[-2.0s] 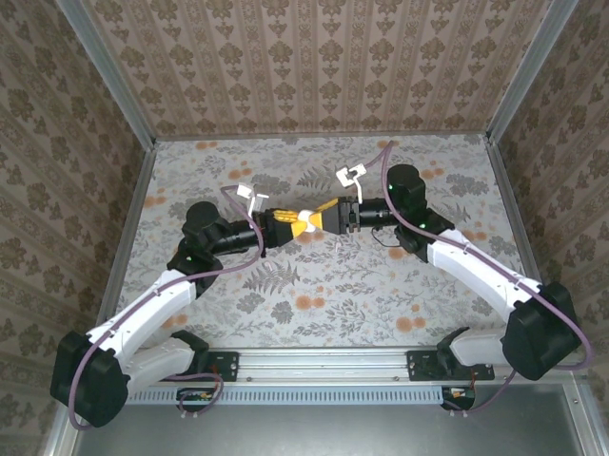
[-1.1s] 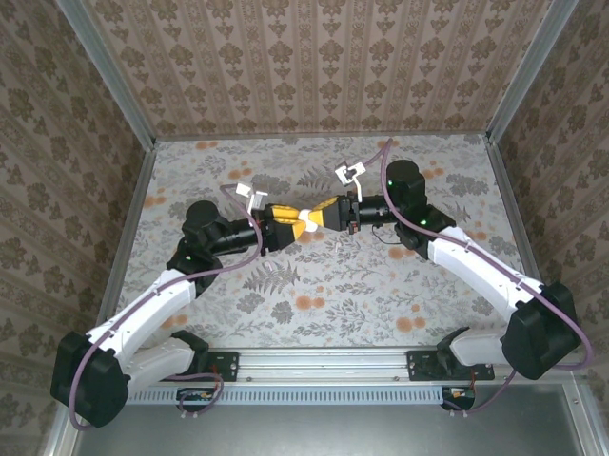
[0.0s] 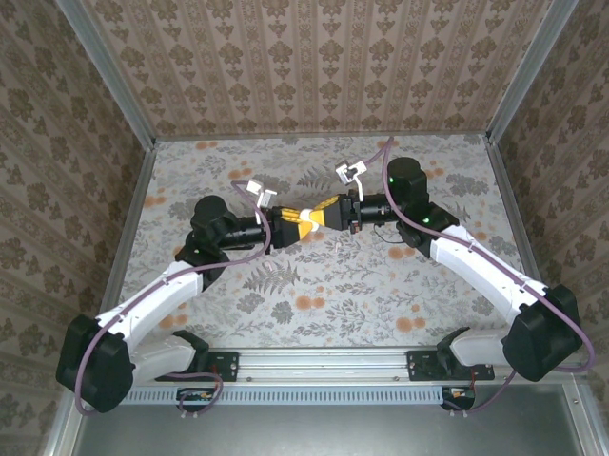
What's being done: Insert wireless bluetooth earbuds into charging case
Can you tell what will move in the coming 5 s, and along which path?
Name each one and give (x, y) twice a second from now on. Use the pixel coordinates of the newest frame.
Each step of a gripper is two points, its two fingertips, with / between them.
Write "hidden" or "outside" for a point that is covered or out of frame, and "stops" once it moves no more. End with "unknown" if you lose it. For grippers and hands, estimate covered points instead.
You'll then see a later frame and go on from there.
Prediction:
white earbud charging case: (307, 220) (308, 221) (308, 221) (308, 222) (310, 222) (295, 220) (258, 232) (246, 239) (242, 243) stops
robot's left gripper: (311, 219)/(312, 224) (312, 221)/(312, 224) (311, 222)/(312, 224) (310, 222)/(311, 224) (311, 225)/(311, 229) (302, 221)/(302, 225) (257, 234)/(259, 238) (243, 246)/(247, 249) stops
robot's right gripper: (312, 215)/(313, 213) (312, 216)/(314, 211) (312, 216)/(315, 211) (312, 214)/(313, 213) (313, 209)/(317, 211) (319, 212)/(326, 214) (279, 250)/(289, 247) (260, 265)/(271, 258) (263, 268)/(273, 260) stops

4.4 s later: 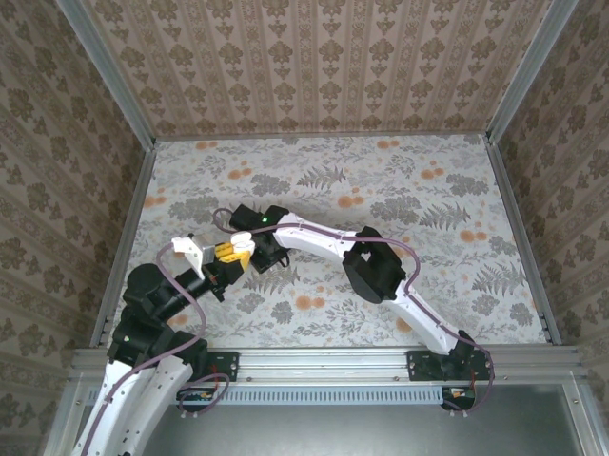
white earbud charging case: (242, 243) (242, 243) (242, 243) (258, 234) (268, 229) (272, 228) (276, 227) stops
robot's left gripper: (243, 247)/(246, 251) (242, 247)/(246, 251) (242, 247)/(246, 250) (255, 236)/(258, 239) (280, 231)/(282, 234) stops
robot's right gripper: (261, 266)/(270, 259) (265, 266)/(270, 262) (274, 266)/(277, 264) (299, 220)/(301, 219) (300, 201)/(303, 199) (282, 209)/(284, 207) (277, 217)/(279, 215) (276, 220)/(277, 217) (276, 229)/(277, 226) (275, 235)/(279, 225) (276, 230)/(284, 215)

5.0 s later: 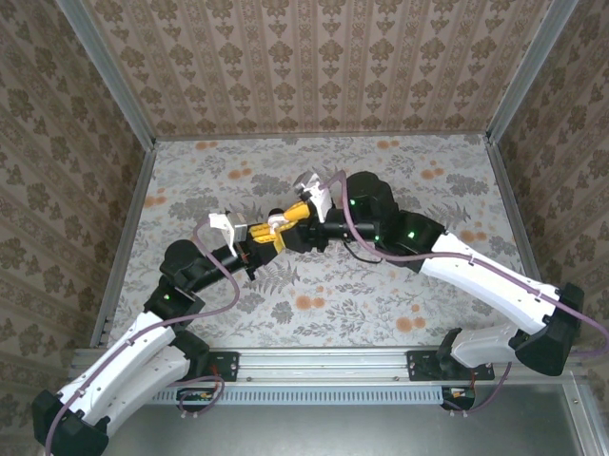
white earbud charging case: (277, 226) (279, 228) (283, 229) (283, 230) (280, 228) (279, 228) (279, 228) (284, 229) (305, 221) (312, 213) (311, 210)
white earbud: (276, 226) (277, 227) (281, 228) (281, 229) (278, 227) (277, 227) (277, 227) (281, 228) (302, 220) (309, 213) (308, 210)
robot's left gripper: (280, 229)/(283, 233) (280, 230)/(283, 234) (284, 231)/(287, 235) (285, 231)/(288, 234) (281, 230)/(284, 233) (280, 230)/(283, 234) (280, 230)/(283, 234) (283, 229)/(286, 233) (306, 223)/(309, 227) (314, 215)/(318, 219) (313, 210)/(316, 214)
robot's right gripper: (275, 231)/(284, 216) (317, 197)/(331, 193) (332, 236)/(342, 236) (334, 242)/(343, 242) (330, 244)/(340, 243) (332, 245)/(340, 244) (335, 243)/(339, 243) (336, 215)/(340, 214) (342, 198)/(346, 197) (333, 194)/(338, 194) (321, 195)/(325, 194)

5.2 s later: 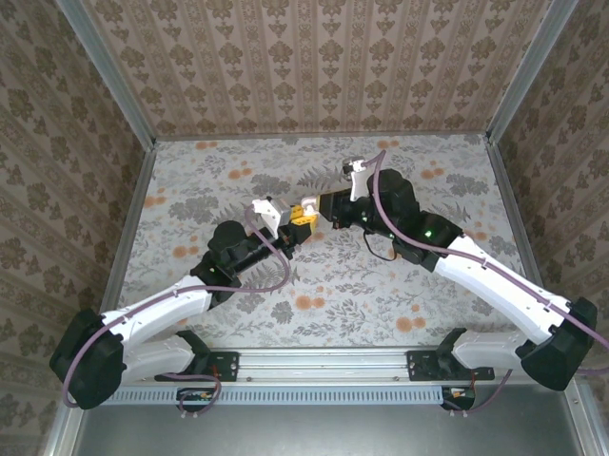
white earbud charging case: (310, 209) (309, 208) (309, 208) (309, 208) (308, 208) (316, 213) (332, 219) (334, 219) (330, 219) (326, 216) (335, 221)
white earbud: (307, 209) (307, 209) (307, 209) (307, 209) (306, 208) (313, 212) (329, 216) (331, 216) hidden hidden hidden
white earbud: hidden hidden hidden hidden hidden (321, 213) (335, 221) (337, 221) hidden hidden hidden
robot's left gripper: (312, 210)/(316, 214) (312, 210)/(316, 213) (312, 210)/(315, 214) (312, 210)/(315, 214) (310, 209)/(313, 213) (315, 216)/(318, 220) (333, 221)/(335, 225) (334, 221)/(336, 225) (332, 218)/(334, 222) (326, 214)/(328, 218) (337, 221)/(338, 225)
robot's right gripper: (317, 198)/(321, 196) (314, 199)/(319, 198) (311, 203)/(316, 201) (310, 204)/(316, 202) (306, 204)/(317, 201) (329, 185)/(338, 184) (326, 192)/(330, 194) (327, 200)/(330, 201) (328, 201)/(331, 202) (333, 211)/(336, 211) (335, 205)/(340, 204)

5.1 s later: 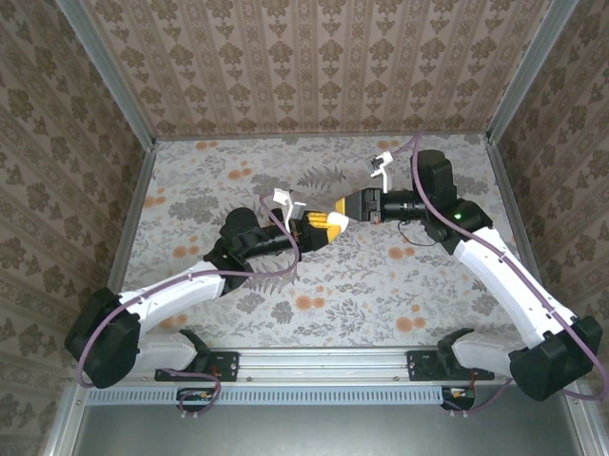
white earbud charging case: (337, 222) (339, 228) (340, 232) hidden hidden hidden (324, 271) stops
robot's left gripper: (338, 221)/(339, 225) (342, 228)/(343, 231) (343, 231)/(344, 234) (341, 232)/(344, 234) (336, 267)/(339, 268) (317, 267)/(329, 272) (229, 206)/(261, 209) (179, 222)/(213, 219) (179, 222)/(212, 219) (184, 210)/(217, 209) (187, 213)/(220, 213)
robot's right gripper: (336, 206)/(340, 206) (341, 217)/(344, 216) (342, 221)/(349, 218) (378, 210)/(403, 207) (388, 221)/(420, 222) (395, 219)/(431, 219) (403, 210)/(439, 211) (420, 206)/(456, 210) (412, 212)/(446, 214) stops

